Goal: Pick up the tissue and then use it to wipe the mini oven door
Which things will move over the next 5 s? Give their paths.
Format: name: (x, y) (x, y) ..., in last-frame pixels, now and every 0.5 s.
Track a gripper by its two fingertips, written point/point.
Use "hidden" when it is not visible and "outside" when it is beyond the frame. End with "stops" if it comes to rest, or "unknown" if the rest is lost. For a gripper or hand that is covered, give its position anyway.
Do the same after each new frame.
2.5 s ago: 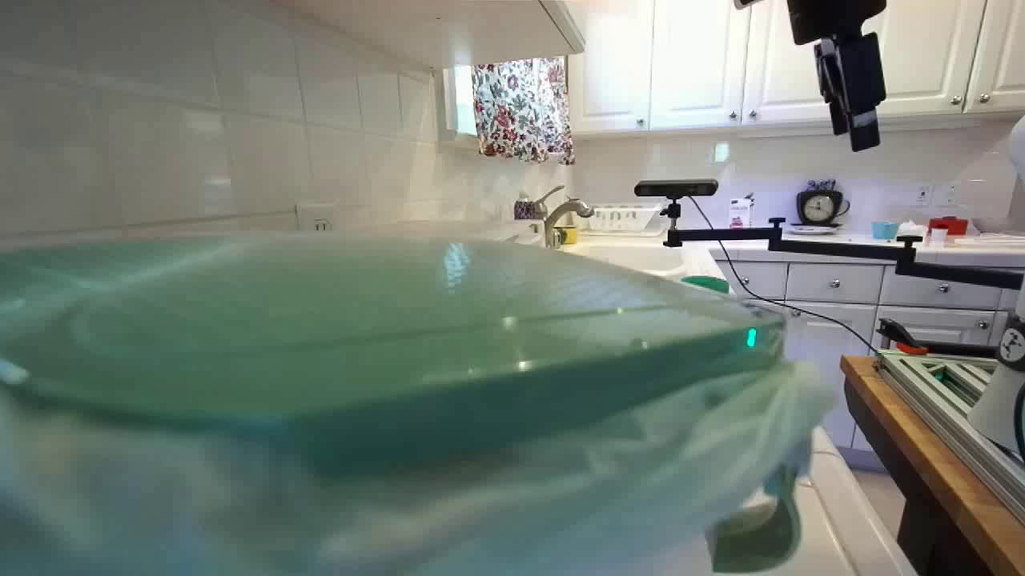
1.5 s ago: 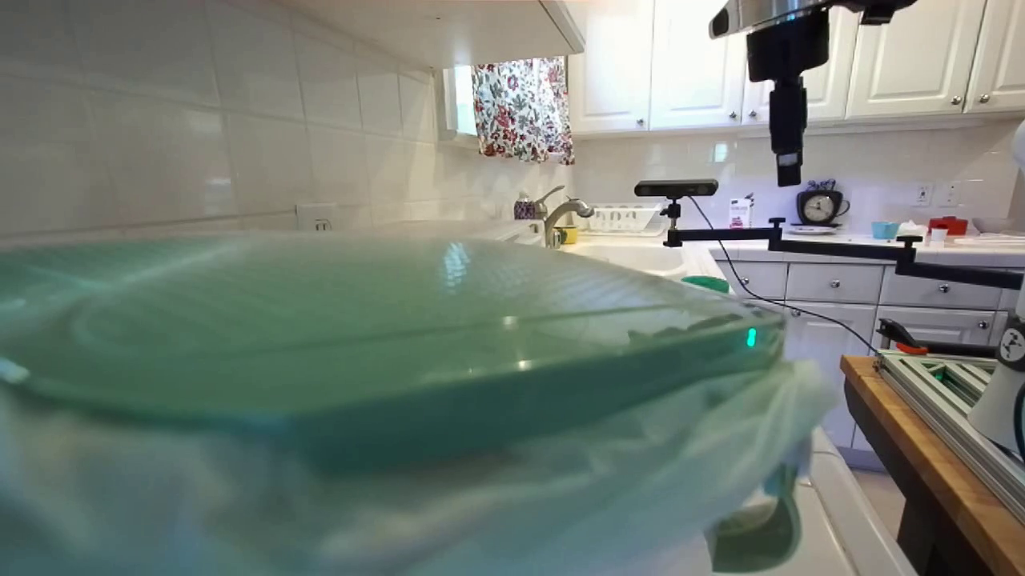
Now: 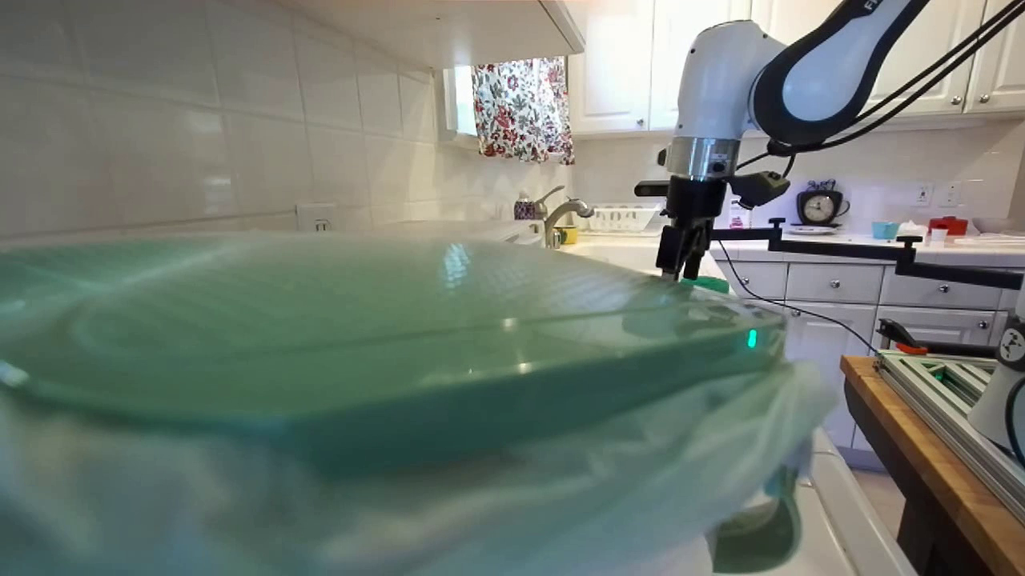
white tissue: hidden hidden hidden hidden hidden hidden (617, 285) (595, 255) (582, 246) (579, 253) (575, 260)
gripper: (685, 280)/(665, 295) (681, 278)/(661, 292) (656, 301)/(632, 314) (633, 324)/(612, 337) (618, 334)/(610, 338) (611, 330)/(611, 330) (614, 291)/(614, 291) (587, 252)/(587, 252) (578, 237)/(578, 237) (570, 230)/(570, 230) (573, 256)/(573, 257)

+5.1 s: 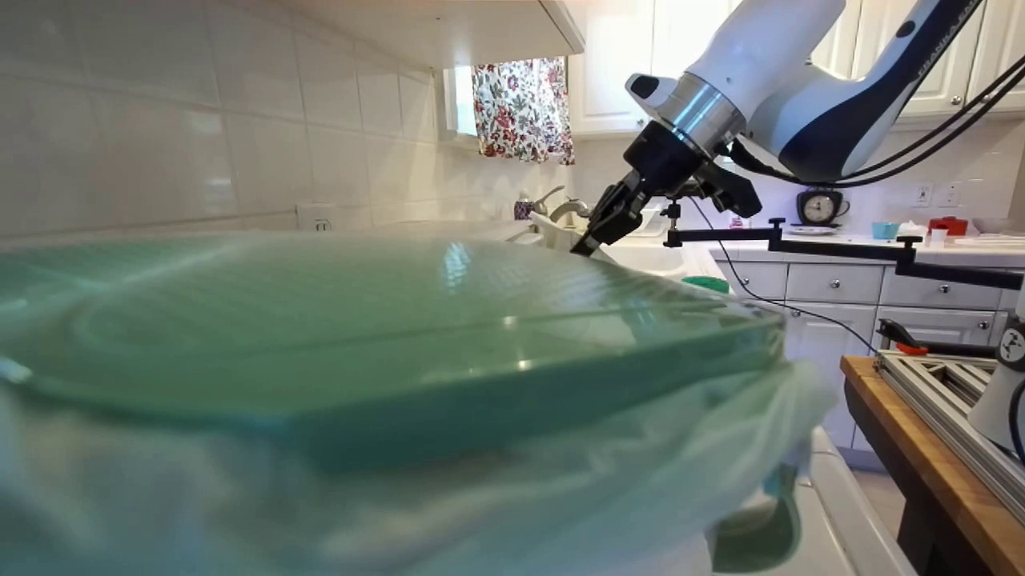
white tissue: (575, 261) (571, 261) (565, 257) (557, 254) (552, 263) (551, 272) hidden hidden hidden (522, 266) hidden
gripper: (572, 257)/(572, 257) (563, 260)/(563, 260) (563, 259)/(563, 260) (542, 236)/(542, 236) (546, 260)/(546, 260) (541, 296)/(541, 297) (510, 324)/(510, 325) (500, 361)/(501, 361) (504, 300)/(504, 301) (511, 276)/(511, 276) (497, 325)/(497, 325)

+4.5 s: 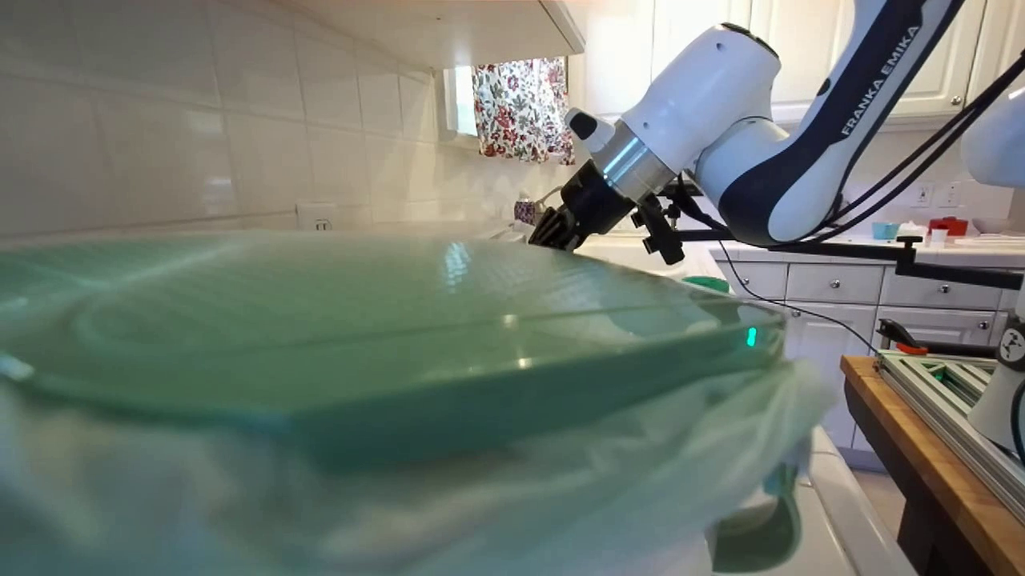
gripper: (510, 279)/(510, 279) (496, 325)/(496, 326) (511, 302)/(511, 302) (519, 284)/(519, 284) (496, 313)/(496, 313) (488, 334)/(488, 335) (508, 295)/(509, 295) (522, 265)/(522, 266) (514, 247)/(514, 247) (529, 266)/(529, 266) (531, 295)/(531, 296)

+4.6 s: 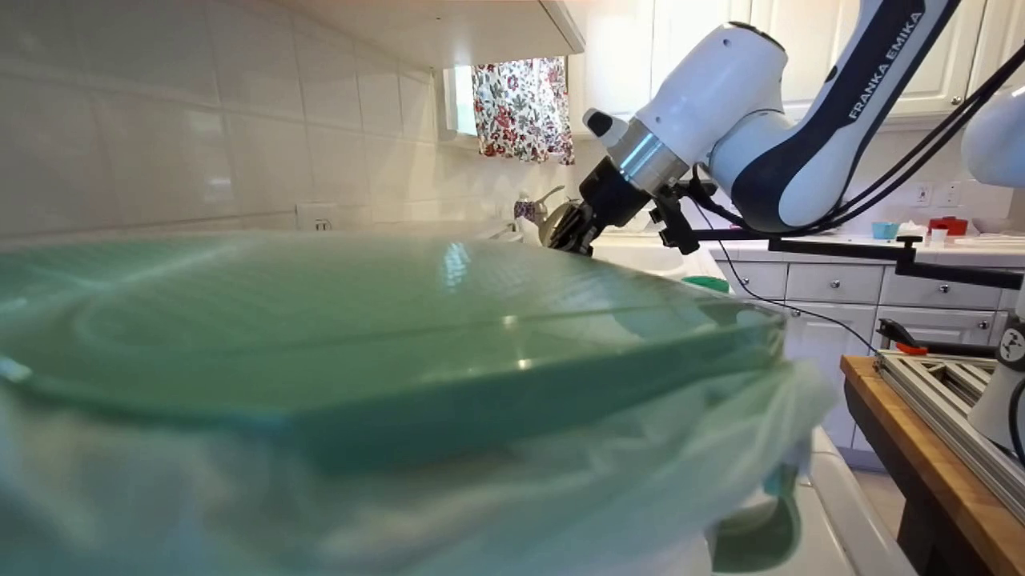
white tissue: (533, 259) (535, 273) (527, 276) (519, 279) (511, 282) hidden hidden hidden (511, 264) (513, 258) (514, 252)
gripper: (532, 272)/(532, 272) (528, 301)/(528, 302) (508, 331)/(508, 331) (503, 365)/(503, 366) (474, 352)/(474, 352) (457, 306)/(457, 307) (458, 285)/(458, 286) (493, 308)/(493, 308) (501, 282)/(501, 282) (509, 261)/(509, 261) (506, 243)/(506, 243)

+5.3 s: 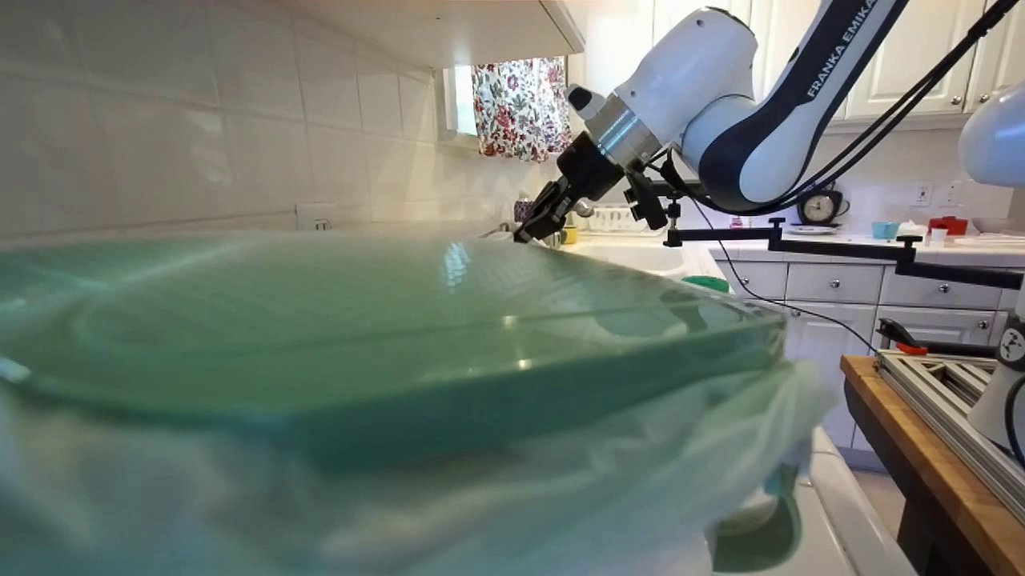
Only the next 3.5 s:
white tissue: (516, 248) (536, 267) hidden hidden hidden hidden hidden hidden
gripper: (508, 245)/(508, 245) (538, 281)/(538, 281) (583, 316)/(583, 316) (603, 328)/(603, 328) (609, 341)/(609, 341) (605, 356)/(605, 359) (604, 320)/(608, 339) (655, 260)/(668, 275)

